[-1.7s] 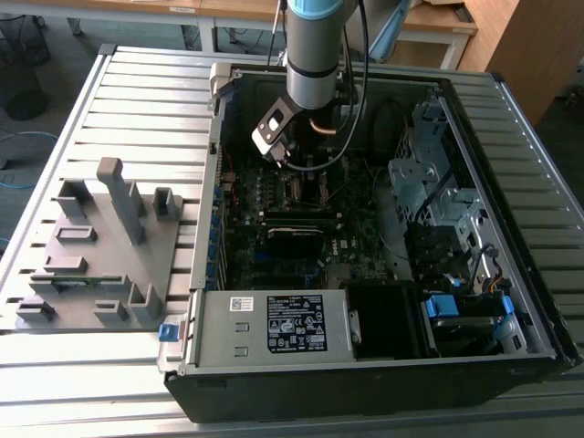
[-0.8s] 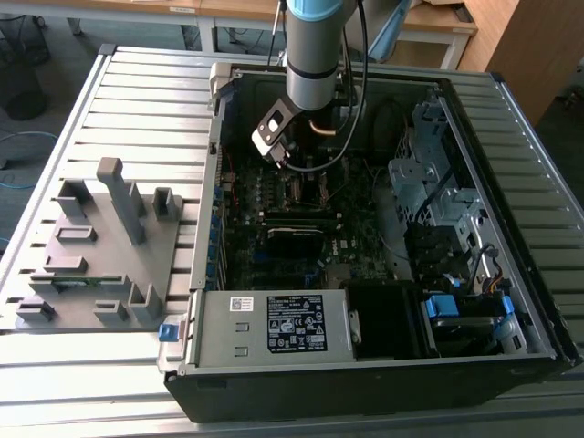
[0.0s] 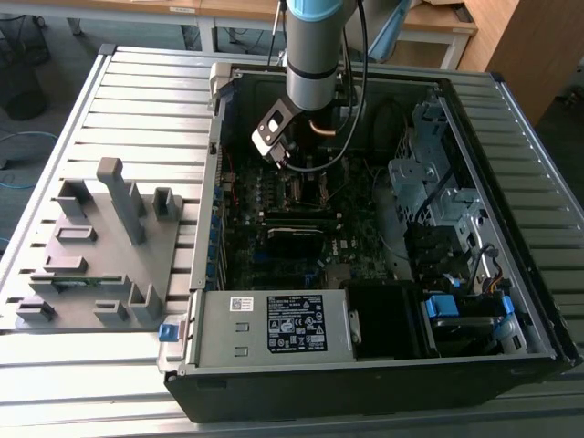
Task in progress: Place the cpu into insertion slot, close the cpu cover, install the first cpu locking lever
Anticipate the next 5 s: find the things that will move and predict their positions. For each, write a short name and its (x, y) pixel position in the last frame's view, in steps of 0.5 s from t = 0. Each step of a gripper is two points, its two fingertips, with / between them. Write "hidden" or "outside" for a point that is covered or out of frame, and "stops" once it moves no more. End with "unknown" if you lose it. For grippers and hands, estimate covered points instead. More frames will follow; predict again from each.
black robot gripper: (308, 203)/(306, 180) (308, 203)/(306, 179) (308, 203)/(306, 177) (308, 201)/(306, 173) (308, 198)/(306, 170) (307, 195)/(306, 172) (307, 193)/(306, 175) (306, 190)/(306, 178) stops

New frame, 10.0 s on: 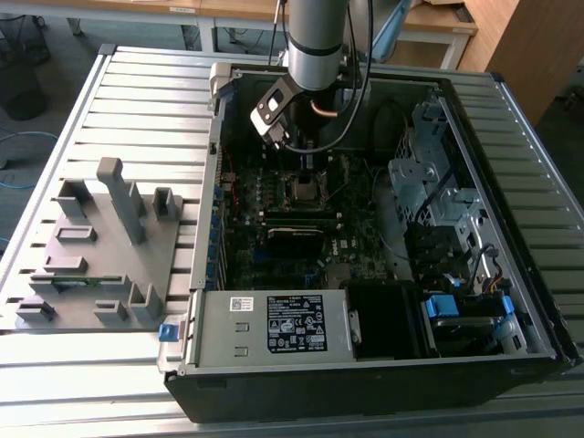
black robot gripper: (305, 183)/(305, 178) (305, 183)/(305, 178) (305, 181)/(305, 176) (305, 176)/(305, 172) (306, 171)/(306, 166) (307, 165)/(307, 161) (307, 161)/(307, 156) (308, 160)/(308, 155) (308, 157)/(308, 153) stops

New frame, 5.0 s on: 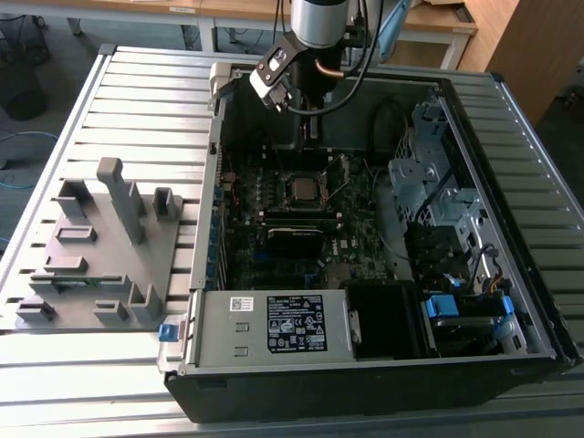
black robot gripper: (308, 154)/(308, 150) (308, 154)/(308, 150) (308, 153)/(308, 149) (308, 151)/(308, 147) (308, 151)/(308, 146) (309, 151)/(309, 146) (311, 151)/(311, 146) (315, 151)/(315, 147) (319, 152)/(319, 148) (324, 153)/(324, 148) (329, 153)/(329, 149)

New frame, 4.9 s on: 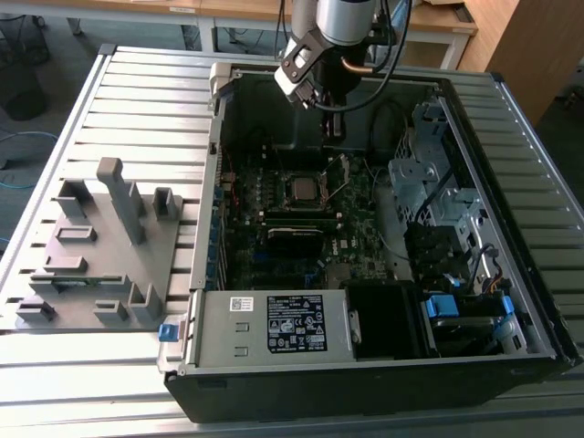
black robot gripper: (328, 153)/(328, 149) (333, 154)/(333, 149) (337, 155)/(337, 150) (342, 155)/(342, 151) (347, 156)/(347, 151) (352, 156)/(352, 151) (357, 156)/(357, 151) (360, 156)/(360, 152) stops

